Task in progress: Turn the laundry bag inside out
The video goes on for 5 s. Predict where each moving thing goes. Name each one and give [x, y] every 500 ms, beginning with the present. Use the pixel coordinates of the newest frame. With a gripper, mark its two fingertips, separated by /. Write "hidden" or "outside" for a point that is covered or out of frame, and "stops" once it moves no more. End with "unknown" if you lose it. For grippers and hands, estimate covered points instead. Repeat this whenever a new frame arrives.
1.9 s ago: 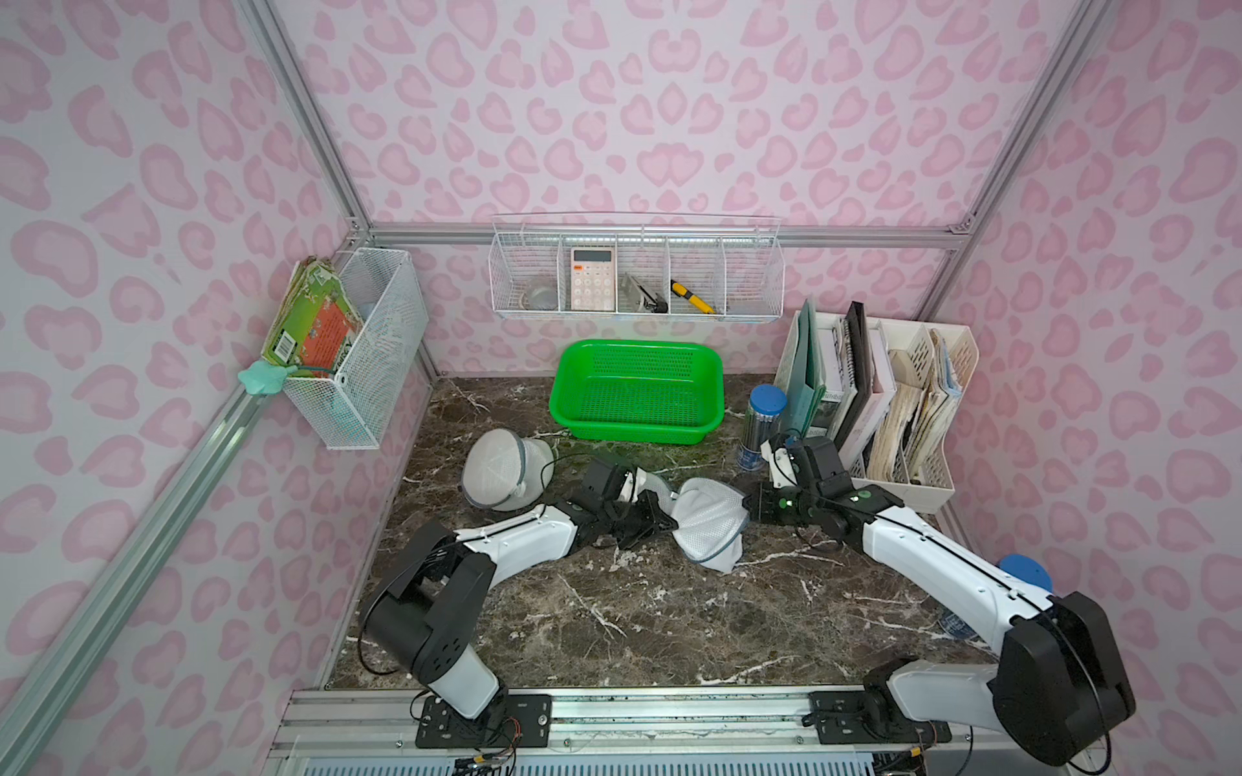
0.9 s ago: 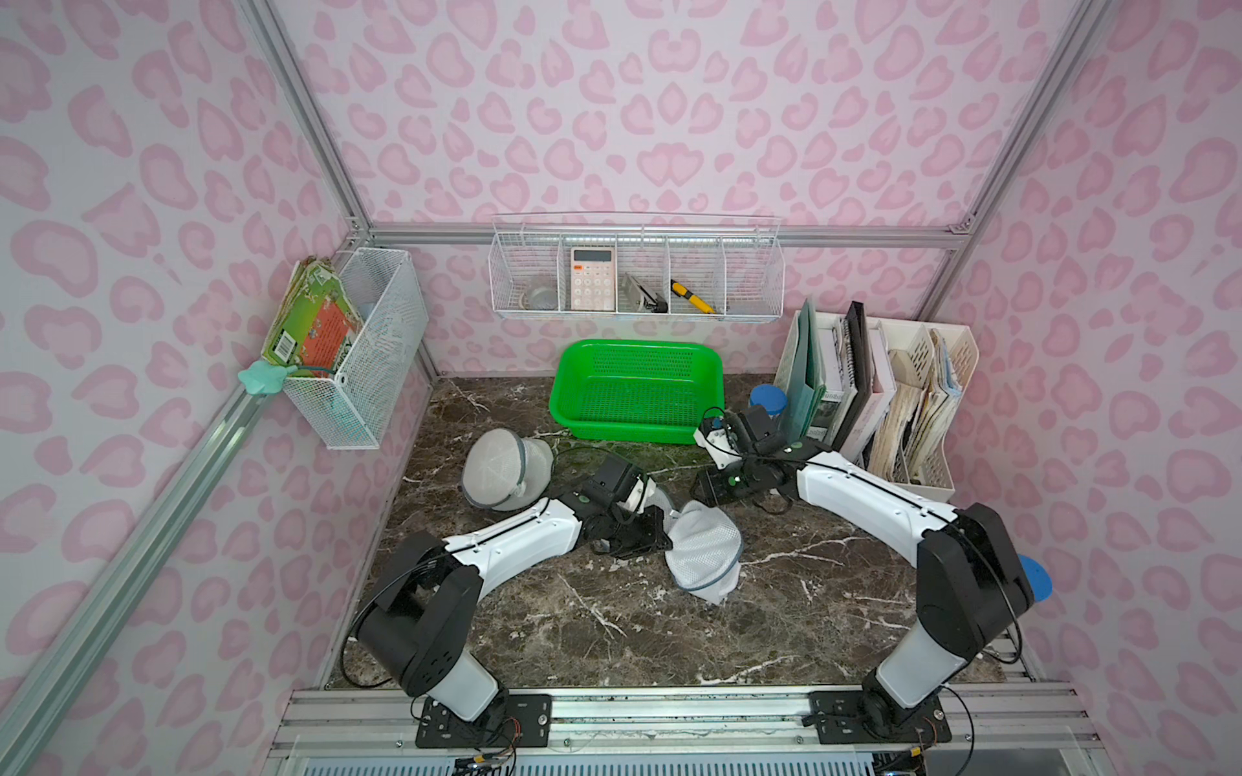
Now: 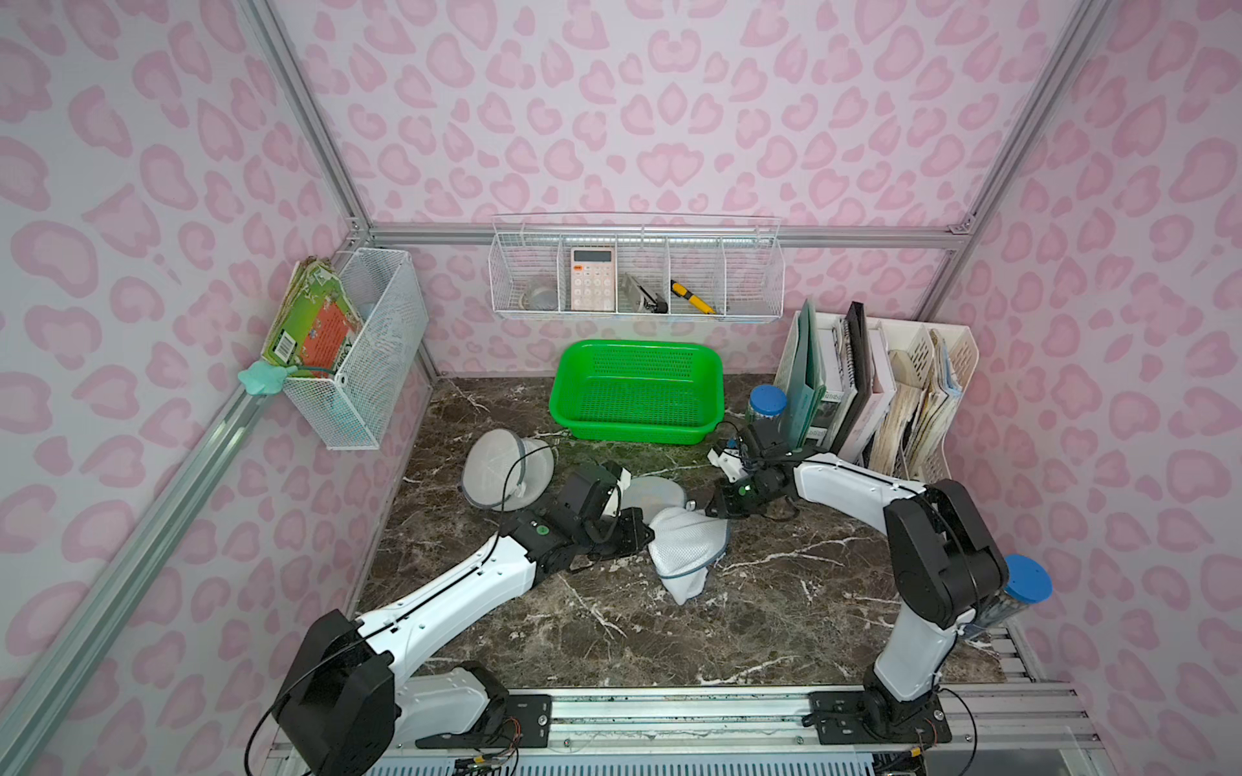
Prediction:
white mesh laundry bag: [677, 537] [668, 518] [671, 501] [675, 497] [673, 496] [646, 489] [644, 492] [638, 485] [716, 456] [684, 514] [674, 537]
robot's left gripper: [651, 535]/[652, 535] [647, 519]/[648, 519] [657, 496]/[657, 495] [658, 495]/[659, 494] [659, 492]/[660, 491] [637, 465]/[638, 465] [630, 472]/[630, 471] [644, 446]/[645, 445] [697, 432]/[698, 431] [646, 497]/[646, 497] [634, 519]/[634, 518]
robot's right gripper: [709, 512]/[710, 512] [704, 485]/[724, 484] [700, 528]/[714, 530] [688, 523]/[696, 527] [685, 524]/[686, 524] [698, 537]/[699, 537] [712, 518]/[723, 518] [753, 519]/[785, 524] [770, 507]/[811, 517] [727, 524]/[769, 523] [703, 528]/[727, 526]

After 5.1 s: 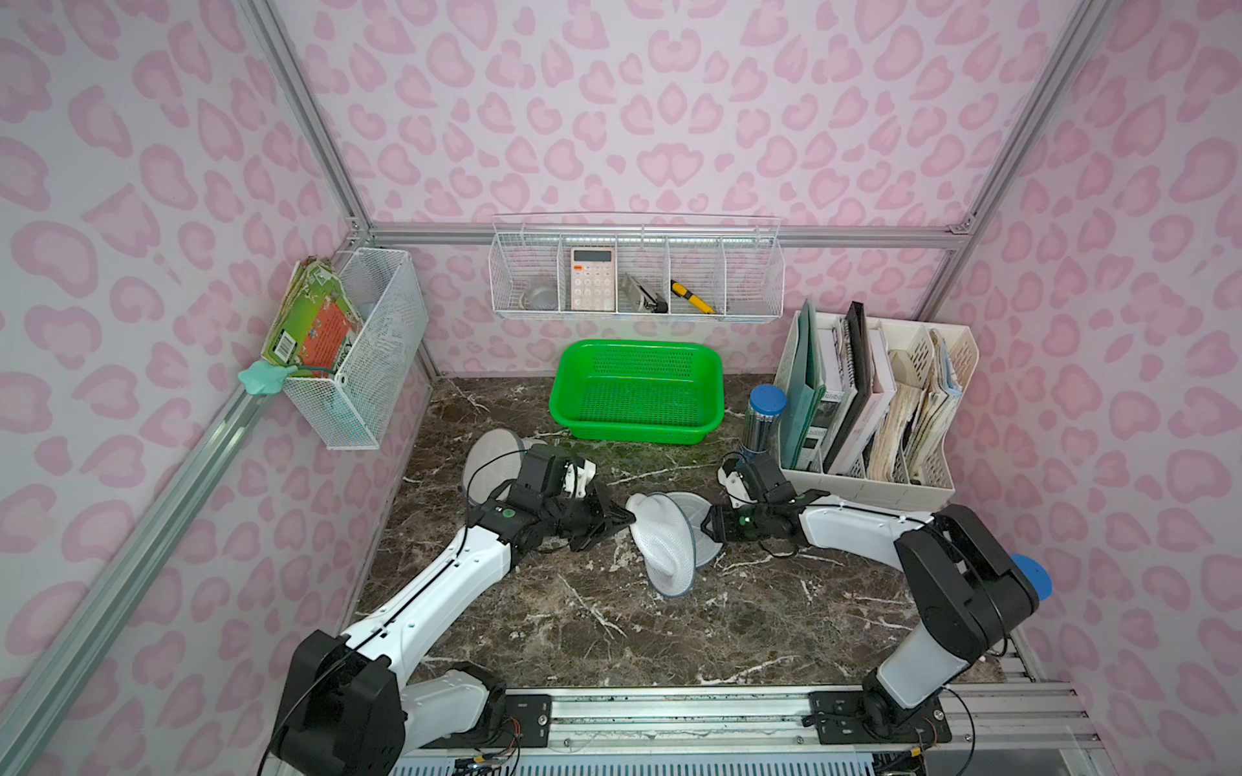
white mesh laundry bag: [673, 539] [672, 539] [674, 535] [669, 532] [662, 533] [662, 533] [662, 529] [666, 513] stops
robot's left gripper: [634, 519]/[634, 519] [631, 519]/[631, 519] [596, 537]/[596, 537] [594, 546]/[601, 540] [631, 526]/[638, 522] [661, 540]/[664, 539] [653, 555]/[655, 554] [653, 557]/[655, 557] [651, 556]/[654, 555] [644, 531]/[655, 526] [638, 498]/[646, 484]
robot's right gripper: [703, 527]/[725, 526] [716, 526]/[717, 526] [760, 515]/[761, 515] [754, 504]/[755, 504] [738, 501]/[739, 501] [736, 499]/[737, 499] [736, 487]/[736, 487] [733, 440]/[733, 440] [735, 427]/[736, 427] [736, 450]/[736, 450] [732, 462]/[733, 462]

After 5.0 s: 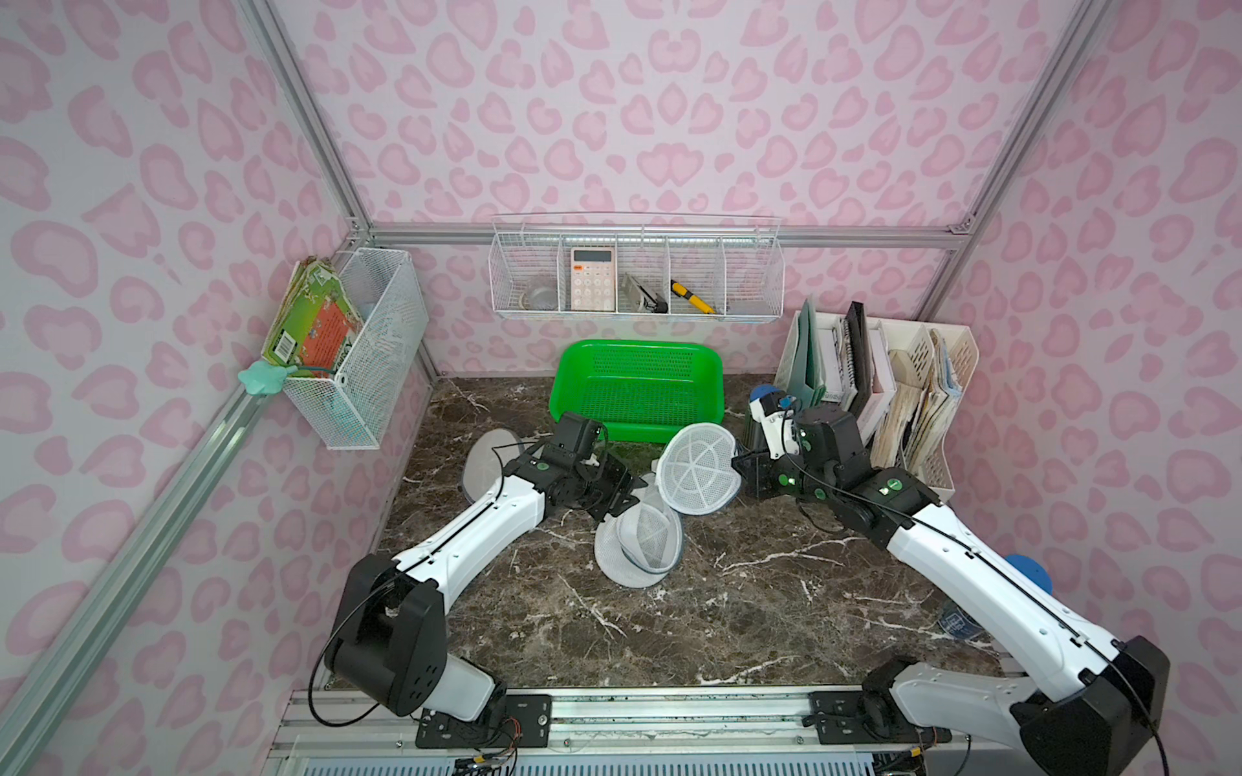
robot's left gripper: [638, 498]/[646, 484] [643, 484]/[646, 467] [645, 481]/[646, 475] [650, 475]/[650, 475] [655, 464]/[655, 464] [670, 448]/[670, 447] [675, 454]/[675, 454] stops
robot's right gripper: [732, 462]/[733, 462] [728, 469]/[729, 469] [728, 470]/[728, 470] [700, 467]/[701, 467] [606, 511]/[622, 492] [692, 480]/[706, 474] [699, 488]/[707, 487] [681, 501]/[690, 500] [692, 503]/[702, 506] [692, 495]/[697, 497] [689, 495]/[695, 496]

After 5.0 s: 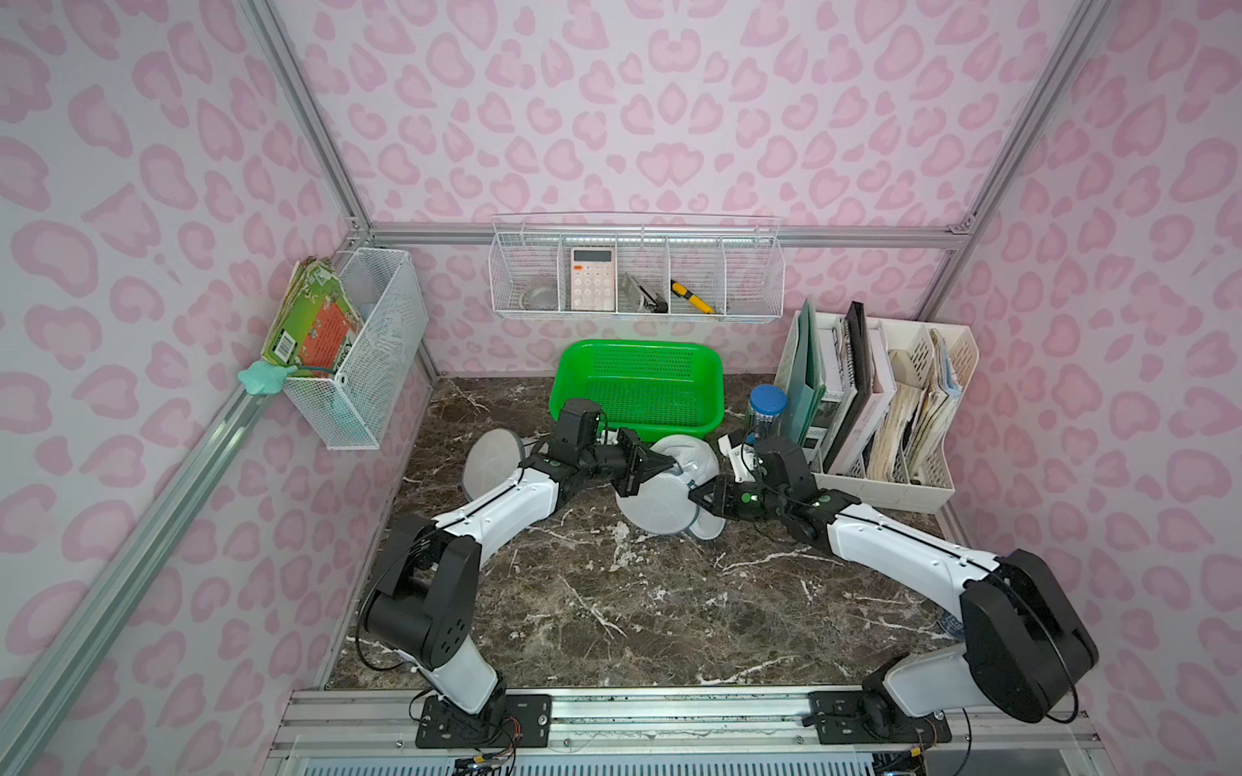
robot's left gripper: [674, 463]/[674, 463] [675, 463]/[675, 462] [667, 456]/[667, 455] [654, 447]/[654, 446] [642, 445]/[642, 445] [643, 450]/[643, 450] [643, 450]/[643, 450] [644, 451]/[644, 450] [644, 451]/[644, 450] [636, 460]/[640, 441] [630, 499]/[649, 476]
robot's right gripper: [689, 495]/[695, 496] [691, 494]/[693, 495] [702, 499]/[702, 499] [723, 520]/[723, 520] [723, 527]/[724, 527] [701, 531]/[713, 531] [697, 531]/[707, 531] [697, 529]/[702, 529] [703, 532]/[704, 532] [704, 536]/[704, 536] [686, 536]/[686, 536]

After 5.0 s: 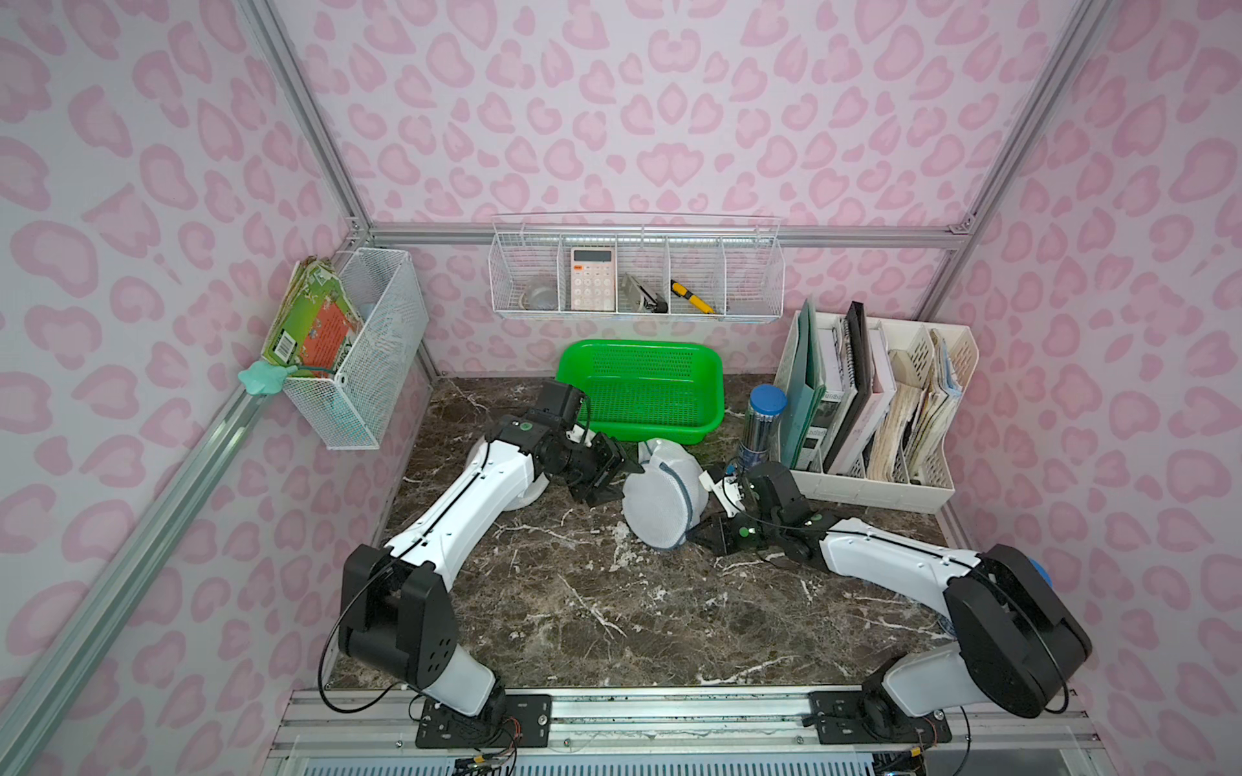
white mesh laundry bag: [666, 493] [668, 493] [668, 493] [666, 491] [664, 489] [675, 476] [683, 475] [691, 477] stops
robot's left gripper: [626, 495]/[644, 472] [661, 513]/[684, 496] [667, 517]/[691, 505] [678, 507]/[679, 507] [652, 491]/[653, 490] [662, 479]/[662, 478] [667, 481]/[668, 479] [678, 488]/[679, 487] stops
robot's right gripper: [687, 537]/[687, 536] [676, 537]/[677, 537] [677, 538]/[678, 537] [683, 538]/[684, 538] [679, 522]/[679, 522] [681, 535]/[689, 534] [686, 520]/[694, 521] stops

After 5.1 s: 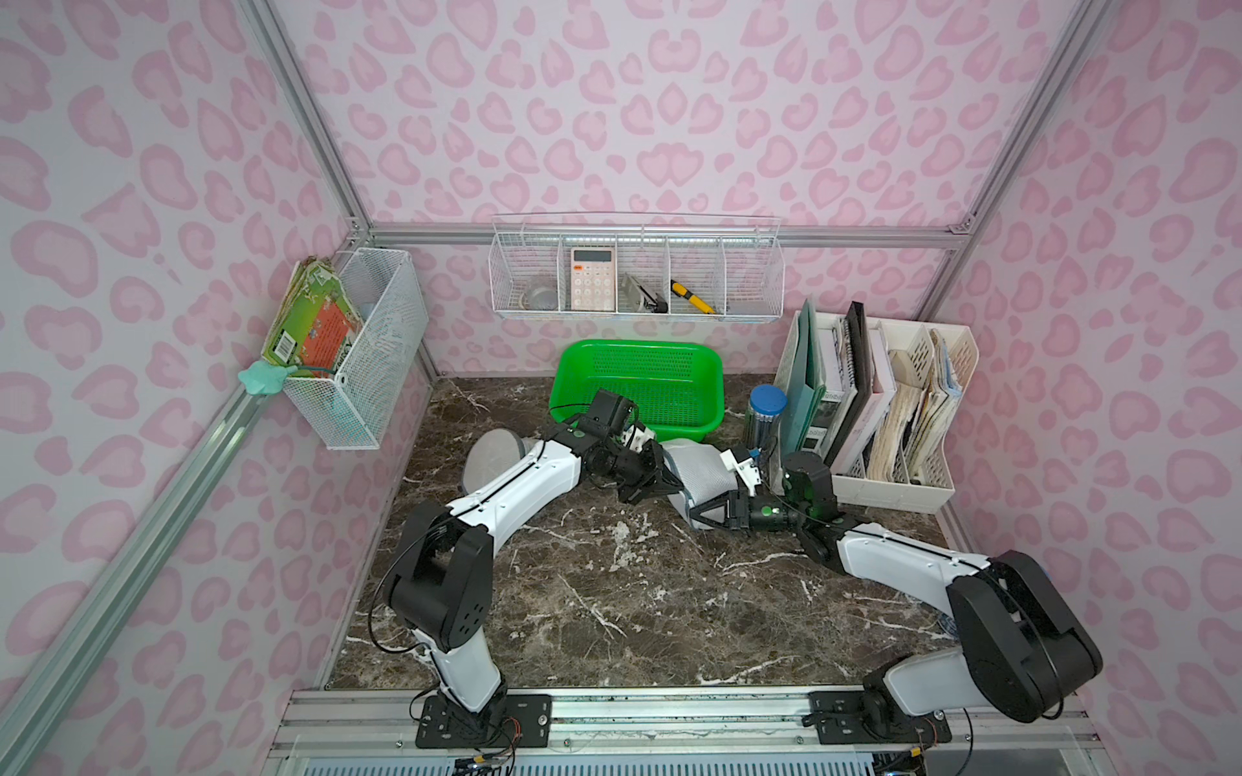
white mesh laundry bag: [699, 479] [701, 479] [679, 477] [679, 481] [675, 485] [685, 490] [679, 502] [684, 515] [691, 509] [683, 486] [684, 494]
robot's left gripper: [682, 489]/[683, 488] [682, 488]/[684, 487] [655, 479]/[656, 478] [653, 483]/[668, 463] [662, 509]/[679, 495] [652, 491]/[653, 490] [634, 494]/[645, 476] [656, 505]/[672, 489] [672, 502]/[676, 500] [633, 493]/[634, 492] [648, 499]/[666, 483]
robot's right gripper: [690, 513]/[691, 514] [692, 513]/[692, 514] [700, 525]/[700, 525] [693, 511]/[693, 512] [684, 511]/[685, 511] [693, 521]/[694, 521] [695, 521]/[696, 521] [679, 516]/[679, 516] [681, 519]/[681, 519] [698, 538]/[699, 538] [684, 520]/[684, 520]

